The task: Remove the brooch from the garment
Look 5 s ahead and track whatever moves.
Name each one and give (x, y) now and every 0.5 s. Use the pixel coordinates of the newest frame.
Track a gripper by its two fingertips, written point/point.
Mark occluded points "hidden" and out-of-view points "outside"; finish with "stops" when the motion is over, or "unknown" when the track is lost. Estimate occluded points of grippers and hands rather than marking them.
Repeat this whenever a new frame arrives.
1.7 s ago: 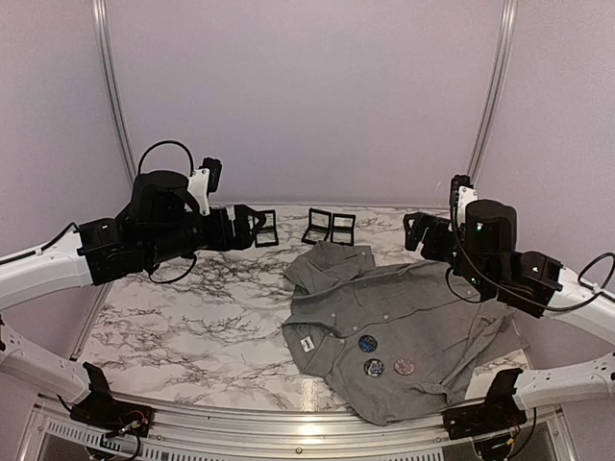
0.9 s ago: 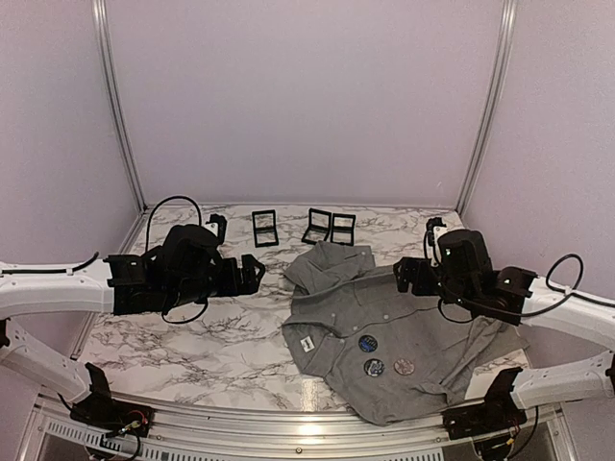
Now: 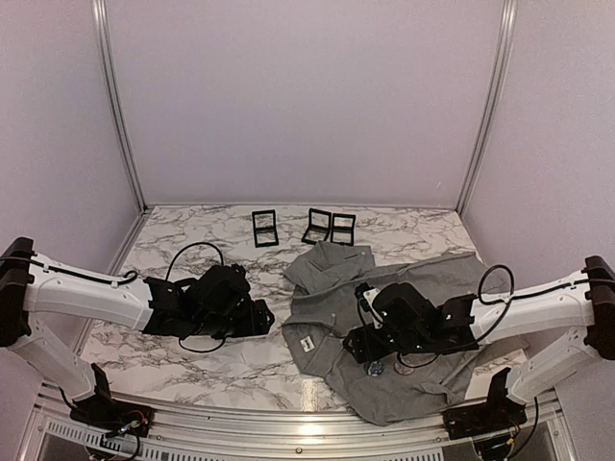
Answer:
grey button-up shirt: (399, 327) (399, 327) (400, 327) (383, 327) (363, 327) (356, 327) (352, 328) (348, 330) (345, 331) stops
round blue brooch with white back: hidden hidden hidden hidden hidden (307, 344) (303, 344) (297, 346) (291, 345) (288, 345) (285, 346)
round blue-grey patterned brooch: (374, 367) (374, 367) (374, 367) (349, 367) (320, 367) (310, 367) (304, 368) (296, 370) (289, 369) (286, 368) (282, 370)
round pink patterned brooch: (404, 366) (404, 366) (404, 366) (380, 367) (352, 369) (342, 370) (336, 372) (328, 375) (320, 375) (317, 375) (313, 377)
robot's left gripper: (244, 323)/(273, 318) (266, 323)/(287, 321) (282, 328)/(289, 328) (262, 323)/(262, 323) (230, 310)/(230, 310) (223, 310)/(223, 310) (222, 309)/(238, 309) (266, 346)/(277, 347) (254, 351)/(264, 352) (250, 348)/(260, 349) (249, 344)/(260, 346)
robot's right gripper: (344, 344)/(371, 333) (337, 349)/(356, 342) (329, 352)/(339, 348) (301, 359)/(311, 354) (289, 351)/(314, 338) (342, 330)/(367, 322) (353, 352)/(369, 345) (343, 359)/(358, 354) (323, 349)/(341, 341) (302, 350)/(323, 340) (307, 347)/(307, 347)

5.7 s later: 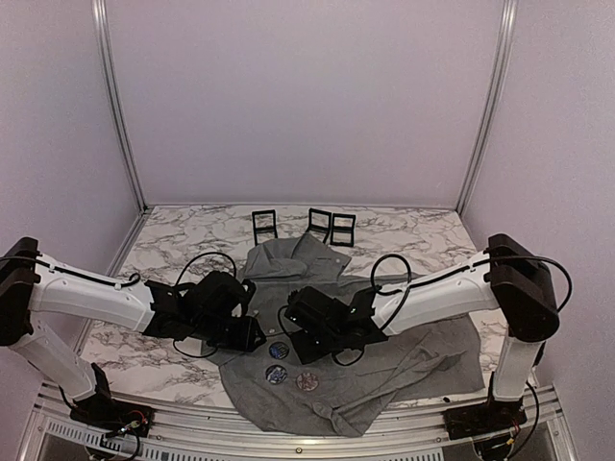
grey button-up shirt: (336, 334) (333, 335) (328, 338) (323, 337) (318, 335) (315, 336) stops
round blue brooch with white back: (279, 350) (275, 349) (267, 353) (264, 342) (263, 324) (262, 327) (259, 331) (259, 333) (259, 335) (259, 338) (259, 341)
round blue-grey patterned brooch: (276, 374) (272, 374) (263, 378) (265, 370) (273, 352) (271, 356) (264, 367) (262, 372) stops
round pink patterned brooch: (307, 381) (302, 381) (293, 385) (291, 373) hidden hidden hidden hidden hidden hidden hidden
robot's left gripper: (252, 338)/(264, 339) (250, 338)/(262, 338) (246, 338)/(258, 338) (246, 336)/(259, 335) (259, 310)/(273, 307) (248, 320)/(261, 316) (242, 332)/(253, 327) (249, 333)/(260, 326) (252, 338)/(260, 333) stops
robot's right gripper: (295, 349)/(315, 339) (298, 347)/(308, 342) (297, 347)/(297, 347) (290, 324)/(290, 324) (281, 297)/(281, 297) (270, 305)/(270, 305) (262, 323)/(262, 323) (260, 326)/(260, 326) (263, 329)/(263, 329) (262, 331)/(262, 331) (261, 336)/(261, 336)

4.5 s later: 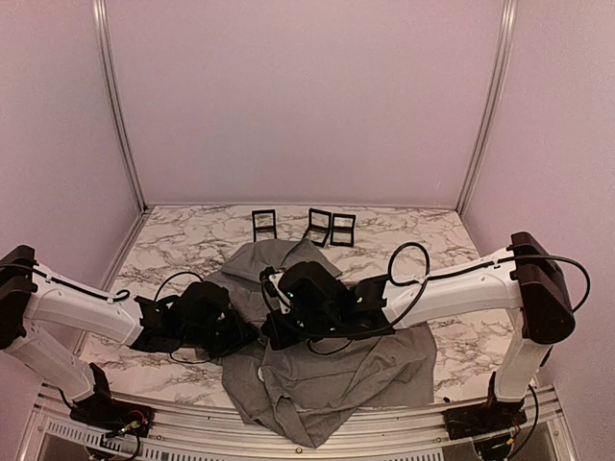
round blue-grey patterned brooch: (262, 375) (262, 376) (262, 376) (262, 376) (262, 376) (266, 366) (273, 356) stops
robot's left gripper: (253, 338)/(257, 335) (253, 338)/(256, 336) (253, 342)/(257, 340) (254, 344)/(257, 342) (256, 340)/(257, 340) (257, 330)/(257, 330) (260, 324)/(260, 324) (263, 327)/(263, 327) (264, 325)/(264, 325) (263, 329)/(263, 329) (261, 329)/(265, 327)
robot's right gripper: (262, 331)/(262, 331) (261, 336)/(261, 336) (262, 338)/(262, 338) (265, 341)/(265, 341) (268, 339)/(268, 339) (283, 323)/(283, 323) (290, 320)/(290, 320) (288, 321)/(296, 317) (270, 339)/(289, 320) (276, 347)/(292, 329) (278, 338)/(278, 338)

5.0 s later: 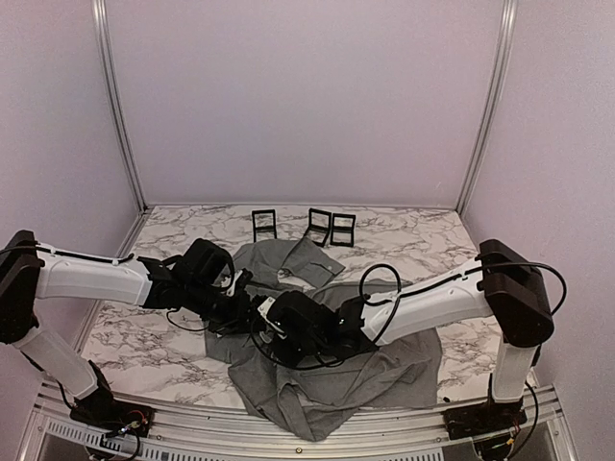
round blue brooch with white back: (263, 334) (264, 332) (262, 336) (262, 336) (261, 335) (259, 332) (261, 329) (267, 336) (273, 336) (277, 333) (280, 330)
round blue-grey patterned brooch: (273, 354) (272, 353) (267, 354) (266, 356) (266, 355) (266, 353) (271, 349) (277, 351) (283, 352) (287, 352) (289, 351)
robot's left gripper: (262, 329)/(265, 328) (244, 319)/(257, 314) (248, 332)/(260, 330) (248, 329)/(261, 327) (248, 332)/(256, 332) (252, 327)/(252, 327) (258, 327)/(258, 327) (264, 334)/(264, 334) (271, 335)/(271, 335) (273, 334)/(273, 334) (275, 331)/(275, 331)
robot's right gripper: (278, 338)/(278, 338) (276, 338)/(276, 338) (268, 336)/(268, 336) (266, 337)/(266, 337) (265, 336)/(265, 336) (266, 334)/(266, 334) (272, 321)/(272, 321) (277, 321)/(284, 316) (279, 325)/(293, 316) (278, 322)/(292, 320) (280, 322)/(291, 322)

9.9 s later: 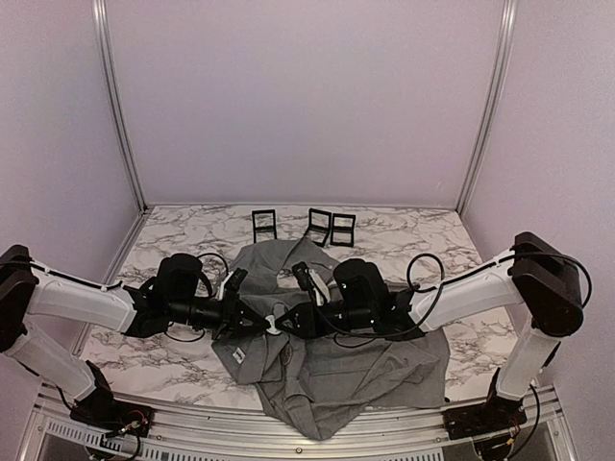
round blue brooch with white back: (273, 326) (271, 327) (262, 320) (266, 302) (274, 290) (282, 292) (286, 298) stops
round blue-grey patterned brooch: (286, 354) (287, 356) (287, 365) stops
robot's left gripper: (269, 326)/(269, 326) (266, 327)/(266, 327) (257, 324)/(257, 324) (256, 301)/(256, 301) (268, 290)/(268, 290) (275, 296)/(275, 296) (279, 300)/(279, 300) stops
robot's right gripper: (277, 324)/(282, 323) (279, 331)/(286, 330) (279, 346)/(286, 344) (281, 349)/(295, 343) (292, 302)/(308, 295) (291, 294)/(299, 286) (288, 291)/(290, 288) (287, 291)/(288, 290) (287, 295)/(288, 294) stops

